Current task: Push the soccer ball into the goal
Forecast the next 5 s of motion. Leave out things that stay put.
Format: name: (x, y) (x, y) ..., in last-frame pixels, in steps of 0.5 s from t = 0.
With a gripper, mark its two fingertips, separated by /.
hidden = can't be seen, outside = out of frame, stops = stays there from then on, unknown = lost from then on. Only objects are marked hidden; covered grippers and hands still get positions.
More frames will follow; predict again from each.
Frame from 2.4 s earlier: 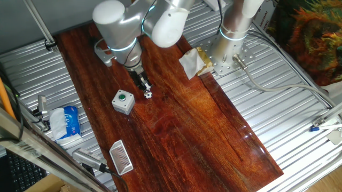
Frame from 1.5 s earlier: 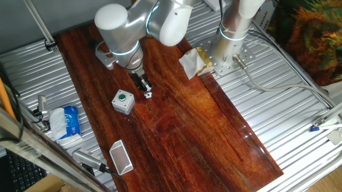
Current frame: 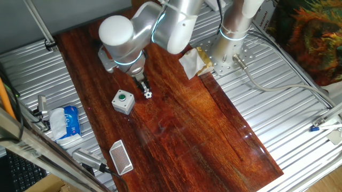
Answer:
gripper: (144, 87)/(144, 87) (138, 83)/(138, 83) (136, 84)/(136, 84) (139, 88)/(139, 88) (142, 93)/(142, 93) (144, 102)/(144, 102) (143, 96)/(143, 96) (143, 86)/(143, 86) (143, 84)/(143, 84) (146, 84)/(146, 84) (147, 90)/(147, 90)

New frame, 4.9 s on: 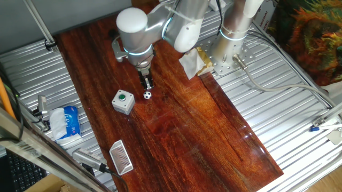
small black and white soccer ball: (148, 95) (148, 98) (148, 106) (150, 109) (153, 106) stops
gripper: (147, 89)/(147, 89) (148, 93)/(148, 93) (145, 101)/(145, 101) (143, 108)/(143, 108) (143, 110)/(143, 110) (143, 104)/(143, 104) (143, 101)/(143, 101) stops

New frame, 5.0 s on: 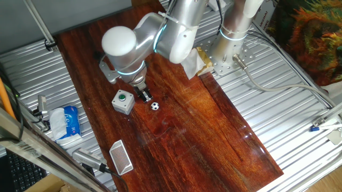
small black and white soccer ball: (155, 106) (155, 106) (155, 106) (155, 106) (155, 106) (155, 106) (155, 106) (155, 106) (150, 108) (146, 110) (145, 111)
gripper: (145, 99)/(145, 99) (144, 99)/(144, 99) (145, 99)/(145, 99) (144, 98)/(144, 98) (144, 98)/(144, 98) (145, 98)/(145, 98) (151, 98)/(151, 98) (157, 100)/(157, 100) (157, 105)/(157, 105) (153, 98)/(153, 98) (145, 100)/(145, 100)

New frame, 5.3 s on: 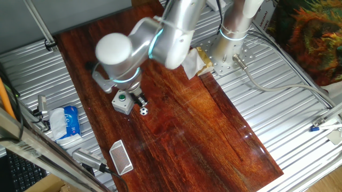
small black and white soccer ball: (144, 111) (144, 111) (144, 110) (144, 108) (143, 106) (143, 106) (143, 106) (149, 111) (153, 104) (154, 98) (147, 96)
gripper: (139, 104)/(139, 104) (140, 105)/(140, 105) (141, 113)/(141, 113) (141, 112)/(141, 112) (141, 101)/(141, 101) (142, 98)/(142, 98) (142, 100)/(142, 100) (143, 109)/(143, 109) (146, 117)/(146, 117) (145, 106)/(145, 106) (146, 97)/(146, 97)

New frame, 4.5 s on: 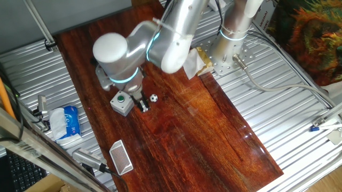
small black and white soccer ball: (154, 98) (147, 96) (142, 96) (138, 97) stops
gripper: (145, 109)/(145, 109) (146, 99)/(146, 99) (147, 89)/(147, 89) (152, 83)/(152, 83) (153, 83)/(153, 83) (153, 82)/(153, 82) stops

